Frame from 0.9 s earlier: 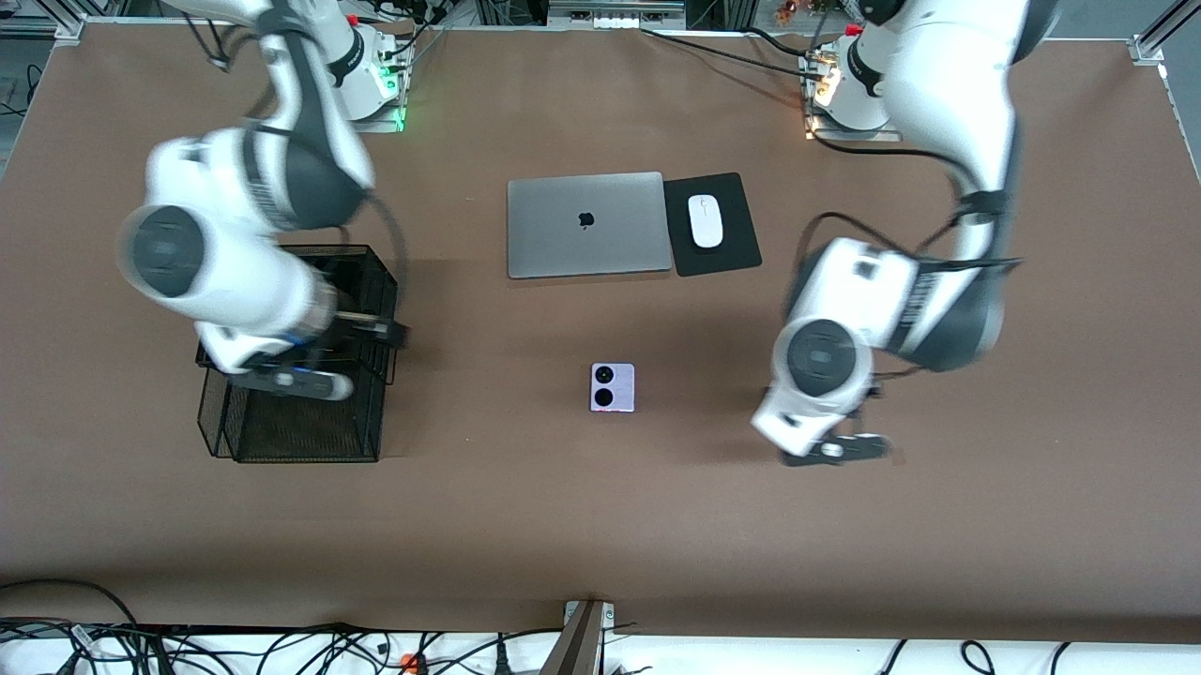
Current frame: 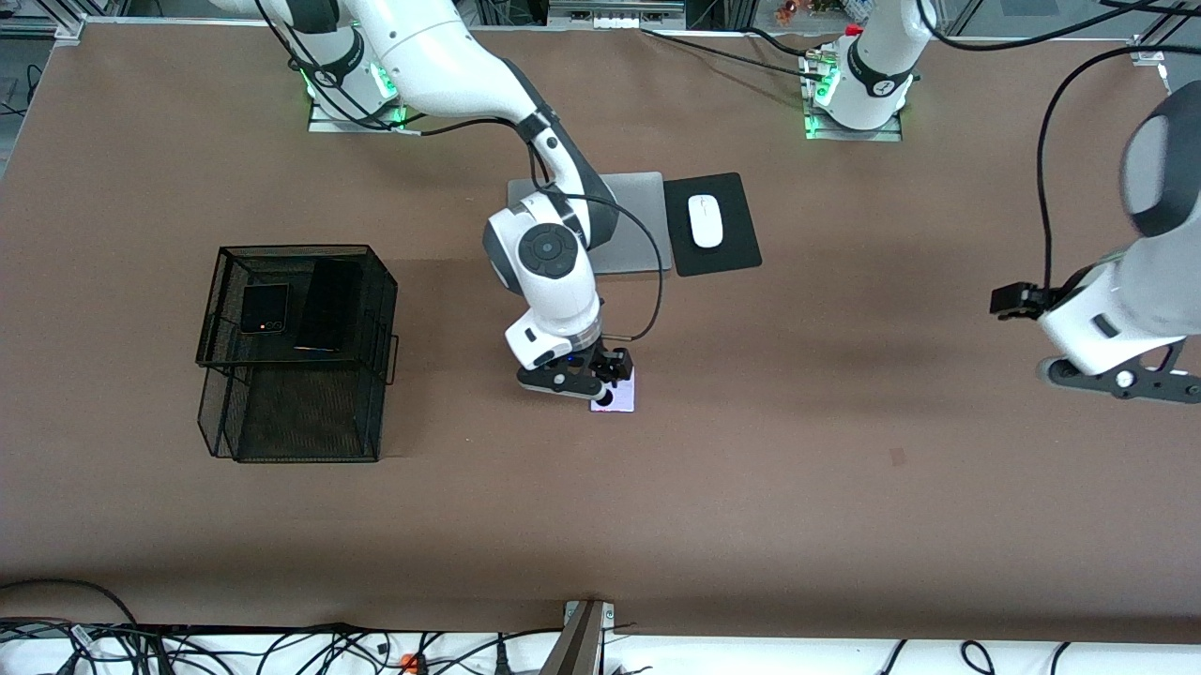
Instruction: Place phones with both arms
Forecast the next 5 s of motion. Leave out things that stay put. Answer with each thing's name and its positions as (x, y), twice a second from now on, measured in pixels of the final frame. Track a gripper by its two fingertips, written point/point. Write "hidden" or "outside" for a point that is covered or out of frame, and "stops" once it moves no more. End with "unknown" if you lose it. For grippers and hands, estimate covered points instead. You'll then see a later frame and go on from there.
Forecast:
lavender folding phone: (612, 388) (612, 388) (612, 388) (612, 388) (612, 388) (566, 397) (477, 415) (320, 419) (291, 419) (294, 411) (293, 401)
robot's left gripper: (1004, 312)/(1086, 322) (1018, 269)/(1097, 282) (967, 249)/(1041, 266) (976, 251)/(1053, 264) (988, 249)/(1067, 261) (993, 245)/(1072, 257) (995, 244)/(1072, 253) (995, 242)/(1073, 251) (1003, 242)/(1083, 250) stops
robot's right gripper: (562, 375)/(612, 384) (584, 371)/(632, 377) (587, 376)/(635, 380) (586, 377)/(634, 379) (588, 375)/(636, 377) (589, 377)/(631, 378) (473, 392)/(525, 393) (256, 395)/(310, 393) (270, 398)/(317, 399) (272, 385)/(317, 388) (255, 387)/(307, 391)

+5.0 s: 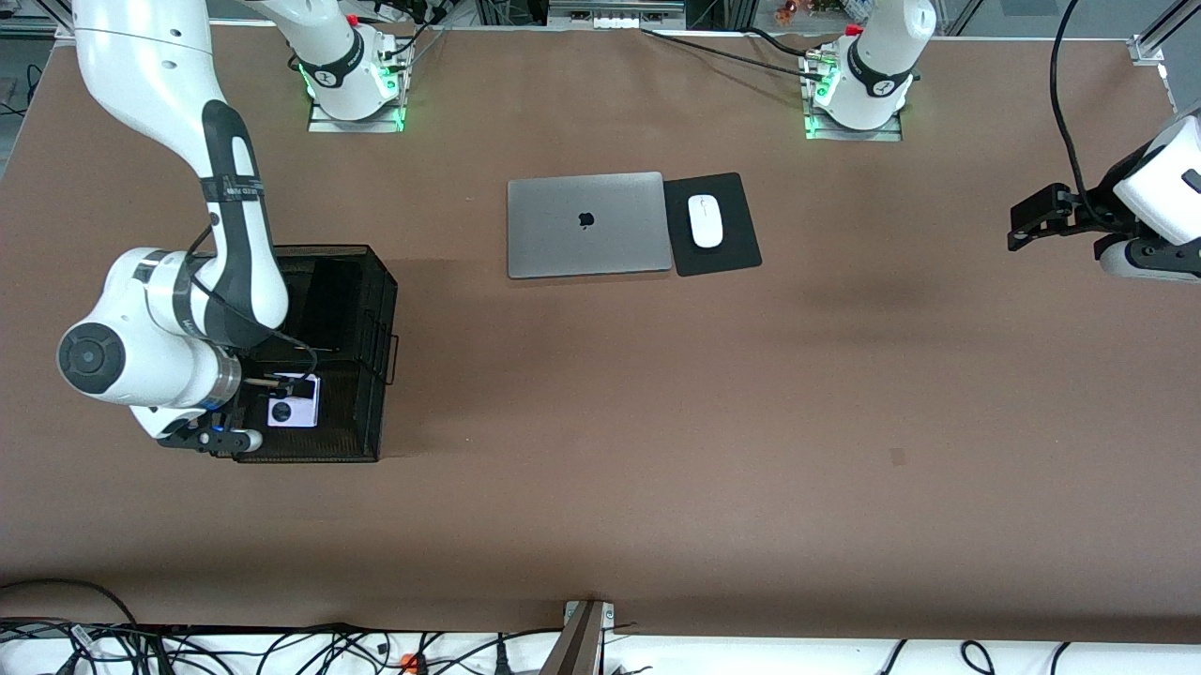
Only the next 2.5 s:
robot's right gripper: (255, 387)/(307, 391) (184, 353)/(240, 360) (139, 321)/(199, 327) (105, 313)/(171, 317) (100, 308)/(168, 312) (108, 303)/(178, 308)

